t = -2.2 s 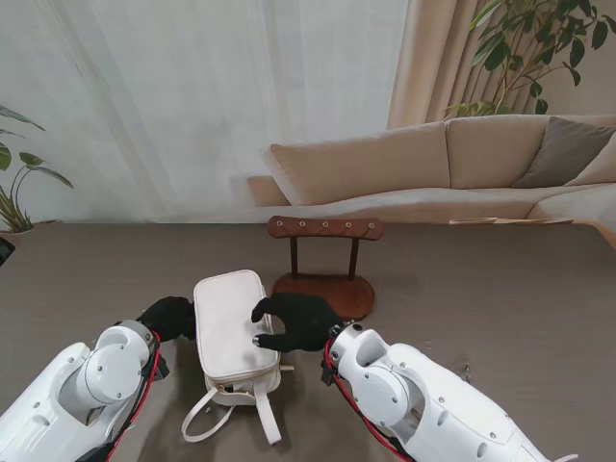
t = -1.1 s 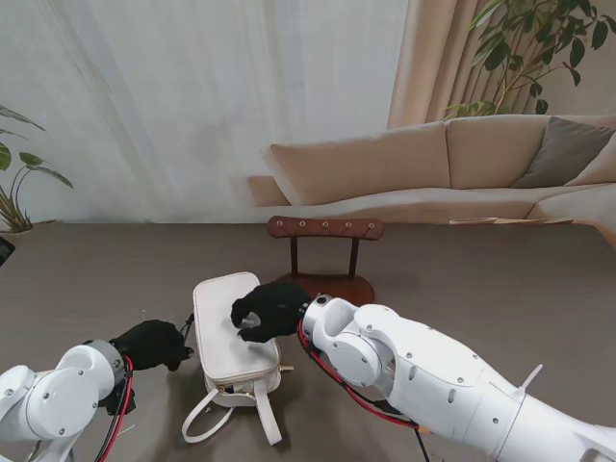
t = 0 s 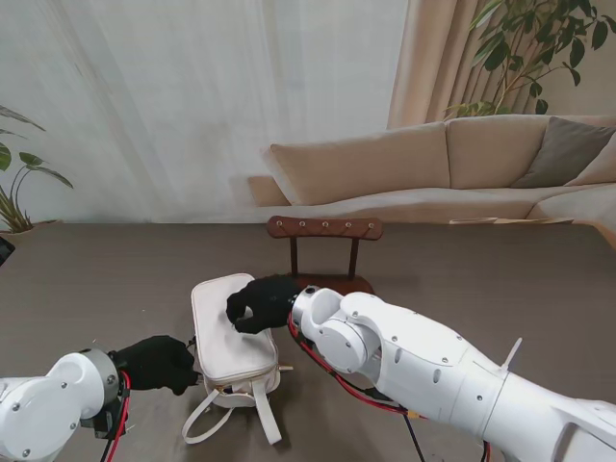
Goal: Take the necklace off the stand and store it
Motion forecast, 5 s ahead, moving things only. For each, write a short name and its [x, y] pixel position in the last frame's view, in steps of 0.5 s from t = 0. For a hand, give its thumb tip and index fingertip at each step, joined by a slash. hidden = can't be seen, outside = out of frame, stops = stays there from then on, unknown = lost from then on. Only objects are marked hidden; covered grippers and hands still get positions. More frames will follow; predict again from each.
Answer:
black zipper pull loop: [187, 350] [208, 390] [223, 394] hidden hidden hidden hidden hidden hidden hidden [260, 401]
left hand: [198, 378]/[192, 362] [218, 397]/[212, 380] [236, 410]/[232, 392] [252, 427]/[247, 405] [270, 432]/[264, 408] [289, 421]/[282, 398] [293, 408]/[287, 386] [300, 397]/[295, 375] [307, 385]/[304, 363] [310, 379]/[305, 359] [288, 373]/[284, 356]
right hand: [236, 326]/[232, 320] [238, 326]/[233, 320] [239, 326]/[234, 320] [239, 326]/[234, 320] [239, 326]/[234, 320] [239, 326]/[234, 320] [238, 326]/[233, 320] [237, 325]/[233, 319] [237, 324]/[232, 319] [239, 323]/[234, 319] [248, 323]/[244, 315]

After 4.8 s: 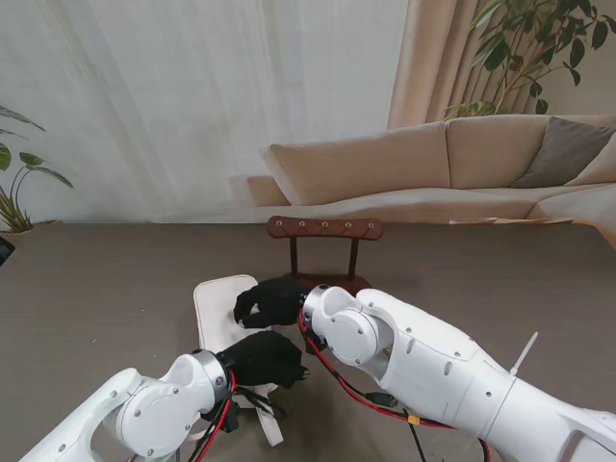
left hand: [306, 373]/[298, 358] [255, 373]/[259, 353] [236, 360]/[245, 340] [218, 382]/[238, 348] [212, 381]/[236, 350] stops
right hand: [242, 323]/[237, 319] [260, 323]/[257, 310] [285, 335]/[286, 315] [306, 370]/[313, 349] [300, 402]/[295, 373] [291, 414]/[287, 380] [280, 407]/[281, 379] [269, 400]/[275, 375] [263, 401]/[272, 373] [263, 397]/[271, 378] [270, 395]/[276, 381]

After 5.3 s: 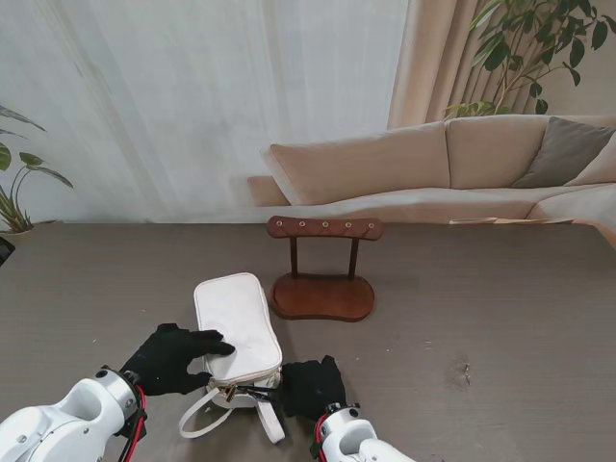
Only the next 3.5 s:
black zipper pull loop: [263, 393] [276, 386] [284, 378] [294, 370] [300, 364] [301, 364] [299, 377] [298, 382]
left hand: [211, 377]/[234, 350] [212, 378]/[235, 353] [212, 380]/[234, 356] [212, 381]/[234, 358] [210, 382]/[232, 359] [210, 381]/[229, 356] [216, 365]/[232, 336] [230, 348]/[239, 310]
right hand: [276, 396]/[280, 382] [294, 389]/[296, 377] [303, 377]/[306, 366] [316, 366]/[319, 355] [323, 355]/[326, 341] [323, 354]/[325, 328] [322, 362]/[319, 318] [328, 350]/[323, 308]

